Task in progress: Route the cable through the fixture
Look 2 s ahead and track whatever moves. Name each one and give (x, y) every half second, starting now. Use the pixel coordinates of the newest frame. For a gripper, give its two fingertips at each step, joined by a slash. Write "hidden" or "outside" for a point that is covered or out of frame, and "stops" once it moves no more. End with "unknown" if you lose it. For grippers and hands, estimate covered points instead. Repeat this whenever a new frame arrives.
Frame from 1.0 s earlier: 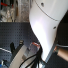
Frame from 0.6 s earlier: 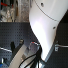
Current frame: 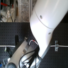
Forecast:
robot gripper: (25, 47)/(26, 48) (25, 43)/(26, 44) (24, 41)/(25, 42) (24, 40)/(26, 42) (25, 39)/(26, 41)

